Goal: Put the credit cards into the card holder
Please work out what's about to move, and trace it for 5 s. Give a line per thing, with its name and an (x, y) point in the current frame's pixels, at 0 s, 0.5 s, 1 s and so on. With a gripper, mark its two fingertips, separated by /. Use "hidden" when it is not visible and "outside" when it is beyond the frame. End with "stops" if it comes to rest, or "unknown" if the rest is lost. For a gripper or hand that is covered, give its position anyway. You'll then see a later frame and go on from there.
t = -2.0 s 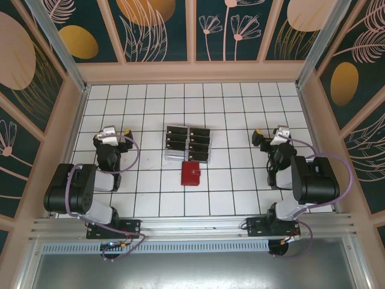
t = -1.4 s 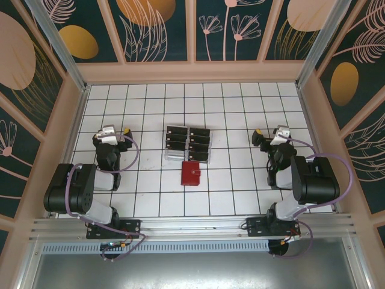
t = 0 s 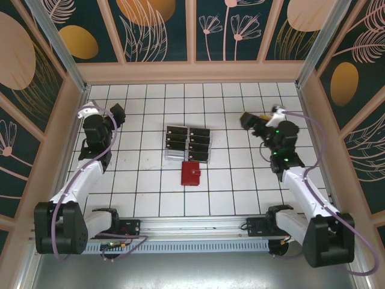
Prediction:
clear stand with black cards: (188, 144) (188, 144) (188, 144) (188, 144) (189, 141) (191, 136) (191, 133) stops
robot's left gripper: (96, 117)/(115, 106) (132, 135)/(148, 128) (149, 143)/(165, 139) (157, 146)/(172, 144) (163, 138)/(176, 136) (166, 132)/(179, 129) (166, 130)/(180, 128) (157, 128)/(173, 125) (142, 148)/(159, 142) (142, 150)/(159, 145) (143, 151)/(159, 145)
robot's right gripper: (245, 112)/(260, 116) (206, 155)/(222, 155) (203, 162)/(217, 162) (202, 161)/(215, 161) (205, 153)/(216, 154) (209, 145)/(219, 147) (206, 146)/(217, 147) (200, 155)/(212, 155) (187, 170)/(196, 169) stops

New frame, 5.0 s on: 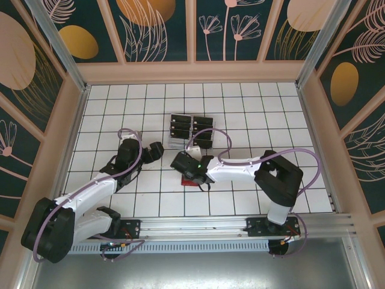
red card holder wallet: (191, 173) (192, 174) (193, 173) (192, 169) (188, 166) (186, 165) stops
robot's left gripper: (143, 151)/(159, 145) (143, 152)/(160, 146) (143, 151)/(160, 146) (147, 152)/(163, 147) (158, 149)/(171, 143) (170, 155)/(183, 151) (181, 154)/(181, 154) (180, 153)/(180, 153) stops
robot's right gripper: (189, 170)/(198, 169) (193, 172)/(201, 171) (197, 172)/(197, 172) (198, 168)/(198, 168) (193, 163)/(193, 163) (190, 161)/(190, 161) (191, 161)/(191, 161) (201, 164)/(208, 164) (197, 162)/(207, 163) (198, 164)/(205, 165) (199, 163)/(199, 163)

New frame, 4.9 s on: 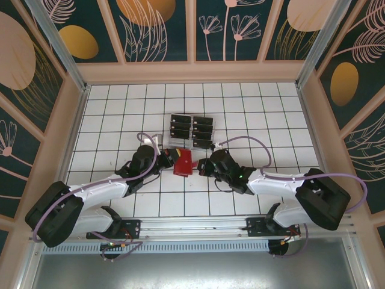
red card holder wallet: (183, 163) (188, 168) (188, 170) (186, 169) (184, 171) (182, 173) stops
robot's left gripper: (178, 151)/(179, 151) (167, 160)/(178, 157) (168, 157)/(180, 155) (169, 157)/(180, 155) (166, 163)/(173, 161) (161, 168)/(168, 166) (158, 170)/(166, 168) (157, 169)/(166, 167) (156, 164)/(166, 163) (157, 166)/(165, 166) (157, 167)/(165, 167)
robot's right gripper: (199, 163)/(199, 163) (200, 164)/(200, 164) (194, 163)/(194, 163) (192, 161)/(192, 161) (200, 168)/(200, 168) (209, 174)/(211, 174) (212, 172)/(216, 174) (201, 165)/(209, 167) (191, 168)/(200, 169) (187, 167)/(196, 169) (187, 169)/(195, 170)

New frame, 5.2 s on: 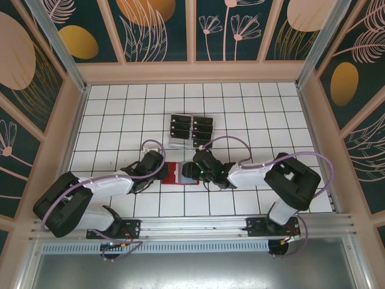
robot's right gripper: (185, 169)/(193, 171) (181, 169)/(189, 170) (180, 167)/(188, 168) (182, 166)/(192, 167) (181, 167)/(192, 169) (176, 166)/(186, 168) (176, 167)/(185, 169) (181, 166)/(190, 168) (178, 167)/(188, 169) (174, 166)/(184, 168) (170, 165)/(179, 167)

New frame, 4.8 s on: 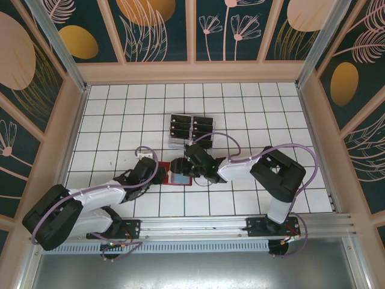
robot's left gripper: (156, 171)/(163, 170) (155, 171)/(164, 170) (154, 167)/(163, 166) (155, 167)/(164, 167) (155, 175)/(165, 174) (160, 177)/(170, 178) (161, 175)/(170, 176) (162, 174)/(170, 174) (161, 174)/(170, 174) (161, 174)/(170, 174) (152, 171)/(165, 170)
robot's right gripper: (172, 167)/(182, 168) (169, 165)/(178, 167) (168, 166)/(177, 168) (169, 165)/(177, 168) (168, 165)/(177, 167) (168, 164)/(176, 167) (167, 164)/(176, 167) (170, 163)/(179, 167) (174, 164)/(183, 167) (172, 165)/(181, 168) (164, 162)/(174, 165)

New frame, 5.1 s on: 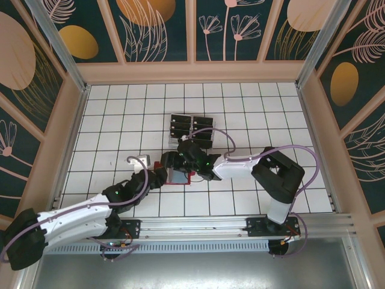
red card holder wallet: (172, 173) (172, 173) (175, 174) (179, 176) (184, 175) stops
robot's left gripper: (149, 170)/(163, 168) (142, 172)/(157, 169) (143, 171)/(159, 168) (146, 172)/(162, 170) (148, 172)/(165, 169) (149, 169)/(169, 165) (140, 147)/(160, 140) (134, 145)/(151, 136) stops
robot's right gripper: (162, 160)/(172, 163) (157, 161)/(166, 164) (160, 161)/(169, 163) (168, 168)/(178, 170) (176, 169)/(185, 170) (182, 152)/(192, 152) (188, 137)/(197, 133) (177, 148)/(182, 142) (179, 146)/(183, 141) (180, 143)/(181, 141) (178, 143)/(178, 143)

